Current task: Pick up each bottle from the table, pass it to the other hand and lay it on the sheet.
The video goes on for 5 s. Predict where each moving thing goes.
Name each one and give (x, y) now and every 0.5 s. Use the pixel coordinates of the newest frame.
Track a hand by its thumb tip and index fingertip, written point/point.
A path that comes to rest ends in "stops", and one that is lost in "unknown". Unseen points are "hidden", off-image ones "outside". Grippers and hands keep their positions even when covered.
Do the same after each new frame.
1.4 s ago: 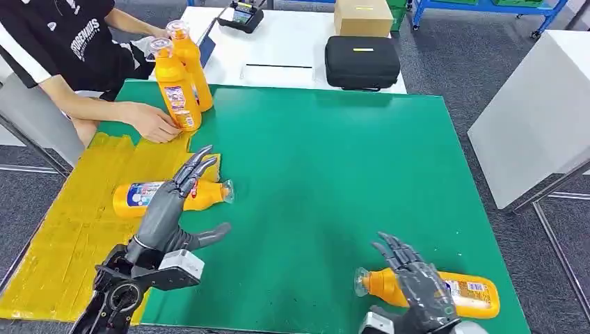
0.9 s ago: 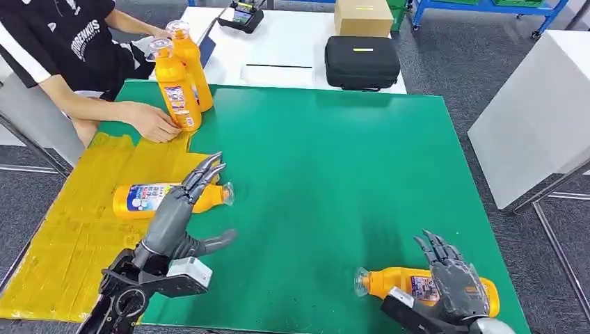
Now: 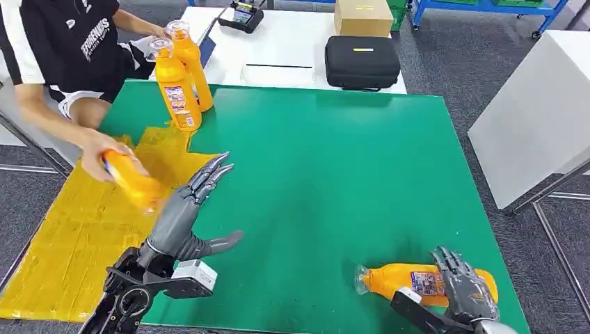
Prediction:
orange juice bottle: (429, 285) (431, 283) (428, 275) (400, 242) (372, 209) (342, 183) (306, 188) (280, 194) (253, 195) (228, 190) (201, 181)
orange juice bottle: (134, 181) (123, 130) (116, 88) (120, 82) (124, 77) (133, 69) (157, 55) stops
left robot hand: (242, 234)/(232, 166) (242, 236)/(232, 168) (244, 237)/(234, 167) (254, 234)/(246, 160) (265, 231)/(258, 153) (276, 228)/(269, 148) (283, 226)/(275, 150) (280, 223)/(280, 146) (270, 217)/(268, 146) (248, 206)/(241, 151) (225, 188)/(210, 149)
right robot hand: (426, 297)/(432, 252) (428, 297)/(436, 258) (424, 291)/(435, 256) (396, 263)/(411, 223) (369, 235)/(388, 190) (339, 213)/(361, 163) (306, 216)/(324, 163) (286, 223)/(299, 170) (262, 226)/(270, 171) (242, 223)/(249, 167) (219, 218)/(227, 161)
human hand on the left: (127, 150)/(144, 173) (123, 126)/(139, 143) (121, 106)/(136, 118) (125, 101)/(140, 112) (130, 97)/(144, 107) (137, 90)/(150, 100) (151, 80)/(162, 89) (147, 86)/(155, 93) stops

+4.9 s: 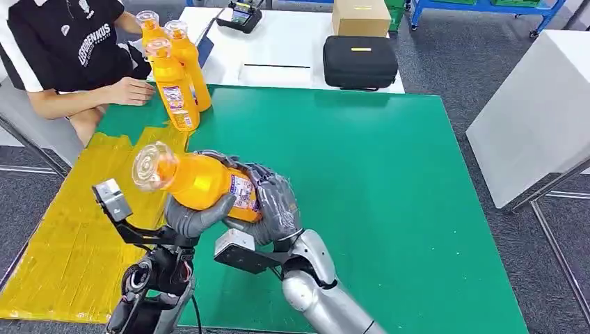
orange juice bottle: (208, 185) (152, 159) (157, 164) (158, 174) (159, 185) (157, 193) (156, 189) (157, 188) (151, 175) (128, 135) (121, 96)
left robot hand: (231, 197)/(219, 155) (181, 153)/(152, 127) (187, 185)/(187, 142) (189, 192)/(188, 155) (191, 199)/(190, 168) (190, 205)/(188, 179) (183, 202)/(181, 171) (184, 201)/(178, 163) (188, 203)/(171, 151) (191, 223)/(163, 163) (206, 245)/(184, 187)
right robot hand: (225, 220)/(232, 163) (228, 223)/(257, 154) (270, 209)/(330, 134) (276, 212)/(339, 132) (281, 216)/(347, 130) (284, 219)/(352, 129) (281, 219)/(346, 130) (280, 219)/(344, 129) (295, 222)/(351, 140) (321, 231)/(367, 159) (337, 240)/(375, 175)
human hand on the left: (147, 84)/(155, 90) (147, 84)/(155, 90) (147, 84)/(154, 90) (146, 84)/(154, 89) (146, 83)/(153, 89) (146, 83)/(153, 89) (147, 83)/(155, 89) (126, 114)/(139, 117) (109, 145)/(131, 136) (96, 128)/(119, 139) (117, 114)/(133, 133)

